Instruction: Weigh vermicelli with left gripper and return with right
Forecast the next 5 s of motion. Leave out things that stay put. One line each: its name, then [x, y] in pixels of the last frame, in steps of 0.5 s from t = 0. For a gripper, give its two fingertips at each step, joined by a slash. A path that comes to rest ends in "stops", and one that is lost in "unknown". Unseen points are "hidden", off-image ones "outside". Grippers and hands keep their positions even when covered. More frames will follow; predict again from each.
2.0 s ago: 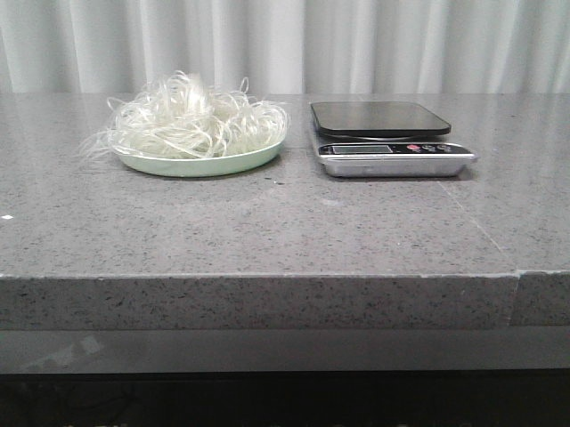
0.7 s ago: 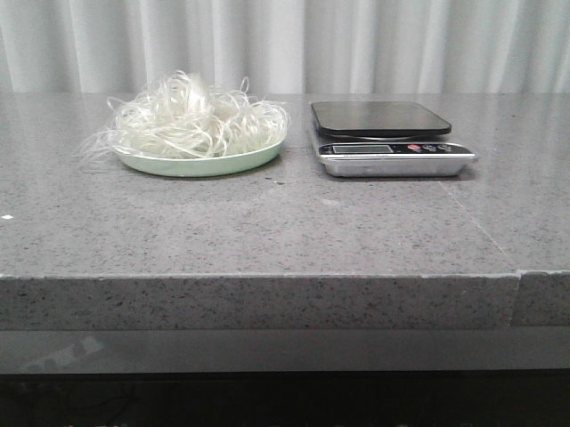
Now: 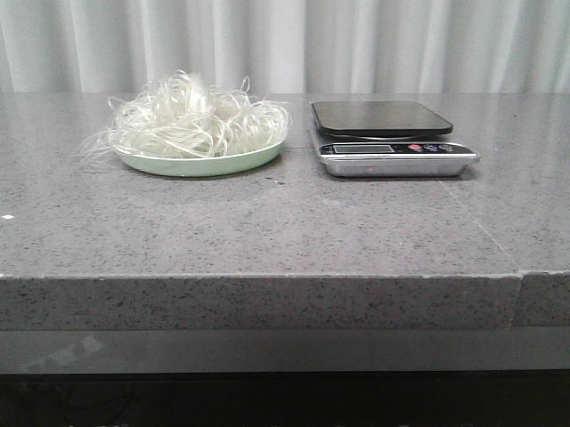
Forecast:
white vermicelli bundle: [196, 123] [196, 123] [196, 123] [196, 123] [196, 123] [196, 123] [196, 123] [197, 125] [196, 125] [194, 80] [286, 26]
left gripper: outside outside outside outside outside outside [89, 47]/[148, 52] [142, 89]/[188, 93] [170, 106]/[198, 110] outside outside

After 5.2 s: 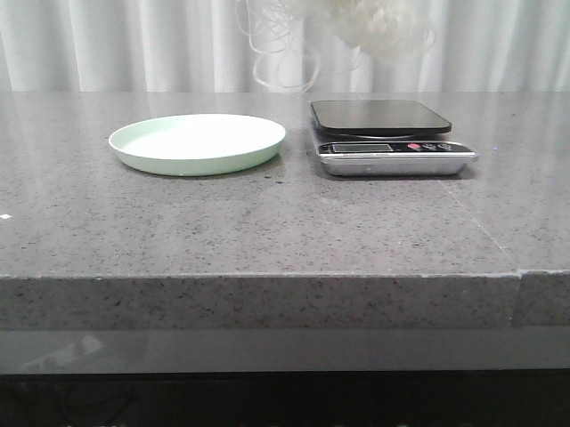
white vermicelli bundle: [349, 9] [352, 50] [353, 82] [352, 82] stops
left gripper: outside outside [358, 36]/[384, 40] [351, 45]/[389, 52] outside outside outside outside outside outside outside

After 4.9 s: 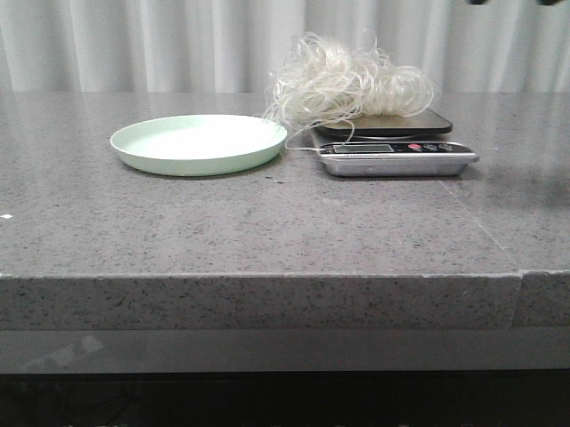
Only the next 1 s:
right gripper: [476, 3]/[546, 4] [407, 36]/[466, 34] [337, 69]/[386, 64]

